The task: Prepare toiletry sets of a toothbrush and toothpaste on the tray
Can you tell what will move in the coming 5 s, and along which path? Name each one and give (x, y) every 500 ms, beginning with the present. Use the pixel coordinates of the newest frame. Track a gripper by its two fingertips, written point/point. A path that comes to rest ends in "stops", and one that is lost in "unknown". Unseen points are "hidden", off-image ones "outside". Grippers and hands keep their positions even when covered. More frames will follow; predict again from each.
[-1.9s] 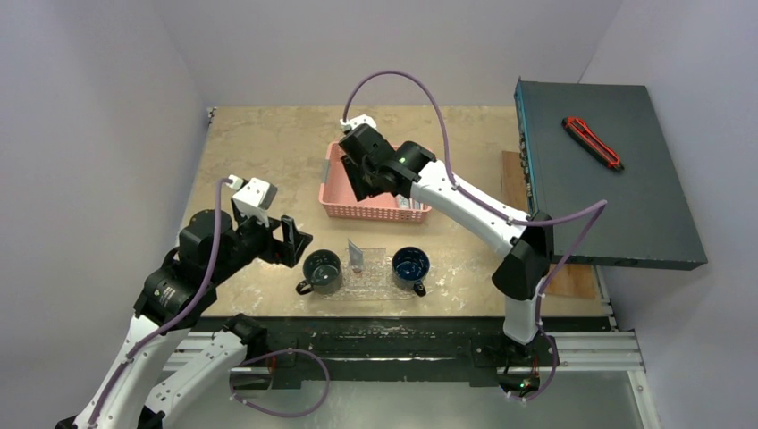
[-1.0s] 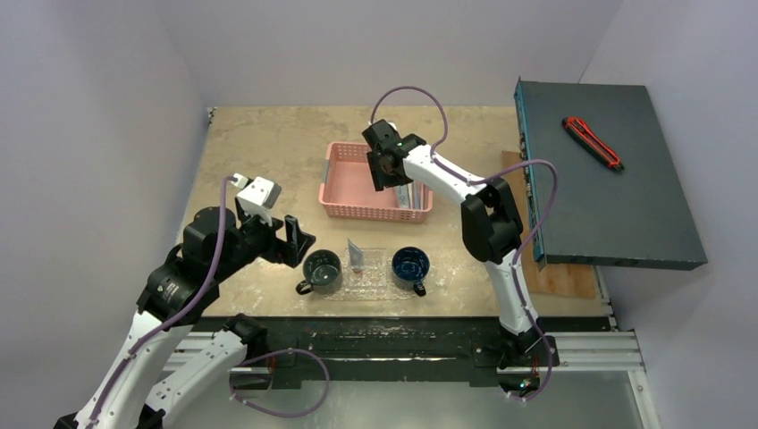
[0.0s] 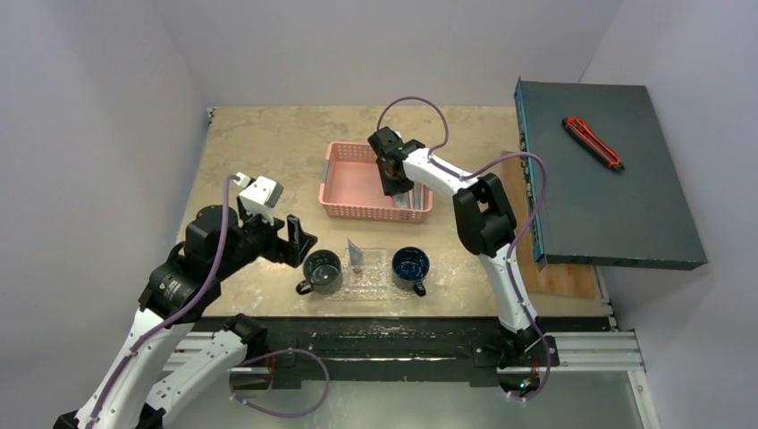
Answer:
silver-white toothpaste tube: (402, 188) (399, 176) (396, 164) (383, 172) (357, 191) (338, 201) (334, 204) (333, 210) (332, 223) (331, 247) (335, 274)
robot's left gripper: (284, 222)/(315, 237) (284, 222)/(316, 237) (285, 222)/(316, 237) (297, 226)/(325, 242) (316, 232)/(339, 245) (325, 235)/(348, 246) (331, 233)/(347, 238) (338, 235)/(341, 236) (335, 253)/(338, 255) (331, 275)/(334, 278) (330, 301)/(331, 305)
robot's right gripper: (392, 194)/(401, 192) (394, 191)/(397, 190) (393, 160)/(397, 160) (383, 166)/(387, 166) (351, 190)/(355, 191) (334, 203)/(338, 204) (329, 207)/(333, 207) (327, 206)/(337, 207) (331, 203)/(348, 200) (346, 228)/(362, 212) (363, 261)/(372, 239)

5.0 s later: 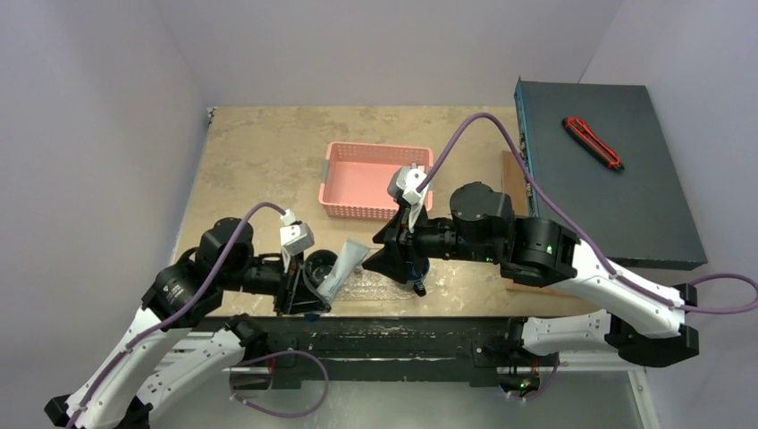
silver-white toothpaste tube: (335, 276) (338, 288) (334, 295) (332, 301) (331, 303) (331, 300) (346, 290) (374, 271) (380, 256) (377, 247) (376, 245)
robot's left gripper: (330, 302)/(331, 306) (328, 314)/(328, 318) (326, 319)/(326, 323) (324, 323)/(323, 329) (329, 308)/(327, 333) (331, 309)/(330, 323) (326, 287)/(330, 312) (315, 268)/(328, 296) (307, 256)/(328, 287) (290, 246)/(318, 271) (289, 245)/(318, 270)
robot's right gripper: (363, 262)/(372, 239) (353, 280)/(359, 252) (348, 295)/(348, 276) (343, 291)/(343, 291) (339, 295)/(339, 295) (337, 294)/(337, 294) (349, 286)/(350, 286) (381, 265)/(381, 264) (381, 248)/(381, 248) (378, 238)/(378, 238) (373, 237)/(373, 236)

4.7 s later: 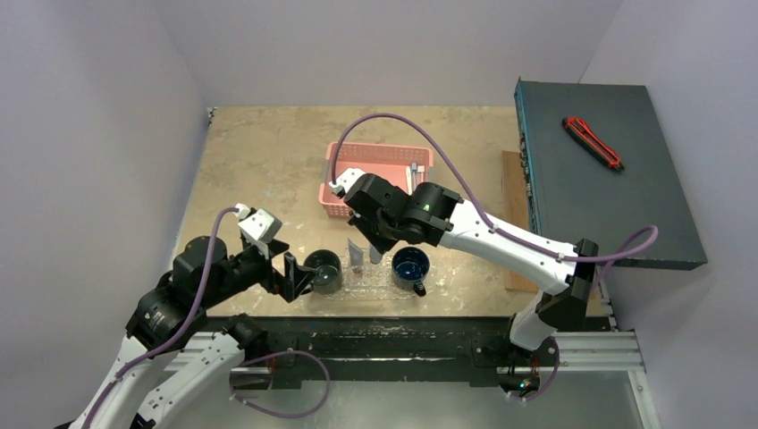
robot's right gripper: (376, 238)/(376, 238) (372, 236)/(372, 236) (373, 241)/(373, 240) (370, 245)/(371, 245) (373, 249)/(373, 249) (370, 248)/(372, 247) (375, 235)/(386, 228) (383, 207)/(396, 201) (395, 189)/(408, 185) (399, 185)/(412, 183) (402, 189)/(414, 187)

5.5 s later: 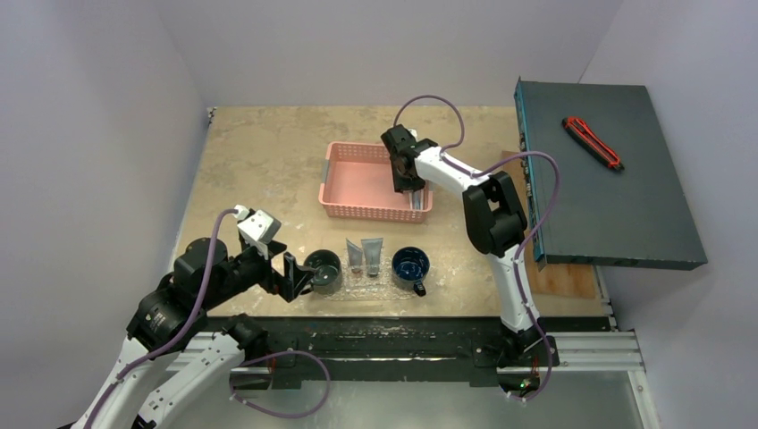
white toothbrush: (411, 188) (410, 188) (408, 182) (405, 175) (390, 188) (376, 202) (369, 247) (363, 271) (352, 285) (326, 301) (318, 311)
robot's left gripper: (286, 246)/(316, 269) (287, 246)/(316, 270) (287, 247)/(316, 270) (287, 247)/(316, 270) (290, 248)/(319, 272) (299, 253)/(325, 277) (303, 256)/(326, 273) (306, 265)/(329, 271) (305, 267)/(326, 273) (301, 278)/(313, 301) (299, 294)/(304, 313)
robot's right gripper: (404, 190)/(413, 189) (407, 191)/(407, 191) (406, 185)/(406, 185) (405, 163)/(405, 163) (382, 162)/(382, 162) (372, 197)/(373, 197) (363, 249)/(363, 249) (358, 268)/(358, 268) (341, 282)/(341, 282) (322, 301)/(322, 301) (309, 311)/(309, 310)

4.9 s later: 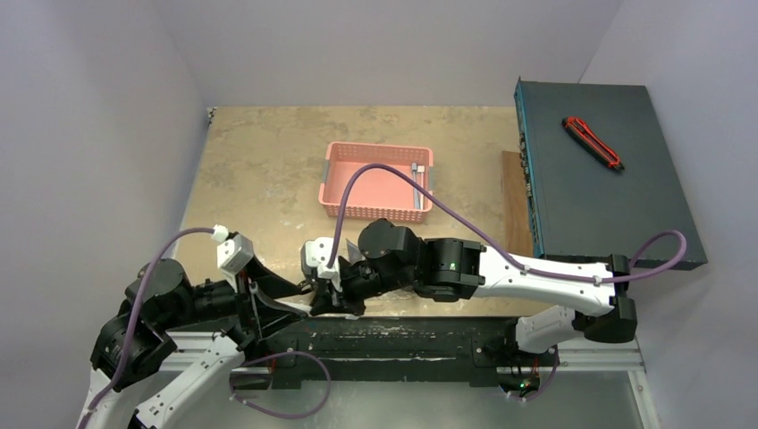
white toothbrush: (316, 309) (321, 312) (323, 312) (324, 313) (324, 313) (324, 313) (324, 311) (321, 299) (314, 272) (309, 248) (310, 241)
robot's left gripper: (301, 290)/(307, 312) (296, 297)/(300, 315) (299, 300)/(303, 313) (297, 301)/(301, 314) (299, 302)/(301, 312) (298, 302)/(301, 314) (300, 305)/(301, 310) (303, 296)/(305, 301) (292, 272)/(294, 276) (275, 255)/(276, 257) (276, 255)/(275, 257)
robot's right gripper: (310, 309)/(310, 309) (315, 312)/(315, 312) (316, 309)/(316, 308) (317, 312)/(317, 312) (318, 311)/(318, 311) (318, 310)/(318, 310) (319, 310)/(319, 310) (333, 295)/(335, 270) (352, 251)/(364, 225) (367, 231)/(380, 212) (350, 229)/(358, 212)

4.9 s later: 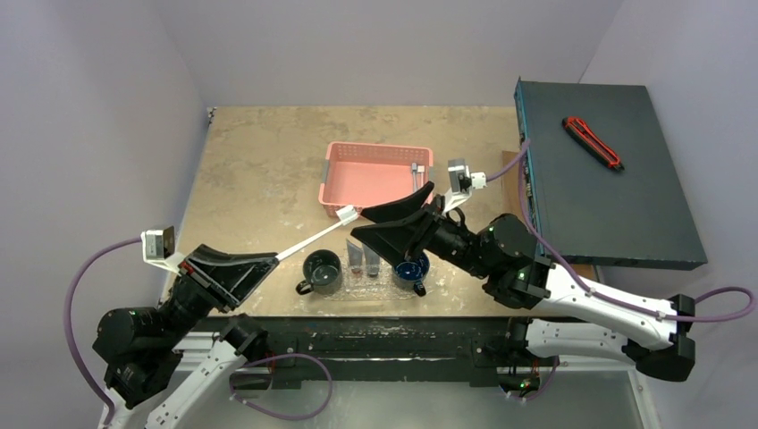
white toothbrush: (309, 239) (315, 249) (318, 252) (318, 252) (317, 253) (321, 251) (347, 248) (379, 251) (392, 258) hidden hidden
robot's left gripper: (276, 254)/(275, 256) (280, 262)/(278, 265) (284, 264)/(282, 267) (280, 265)/(278, 268) (280, 265)/(279, 268) (271, 254)/(273, 272) (261, 251)/(278, 264) (258, 252)/(281, 263) (254, 251)/(281, 261) (255, 252)/(284, 261) (258, 253)/(288, 263)
robot's right gripper: (353, 229)/(361, 211) (352, 232)/(354, 211) (346, 236)/(347, 218) (343, 236)/(344, 226) (343, 234)/(344, 232) (347, 232)/(348, 230) (360, 225)/(362, 223) (379, 240)/(382, 238) (387, 254)/(390, 252) (384, 257)/(387, 256) (380, 264)/(383, 263)

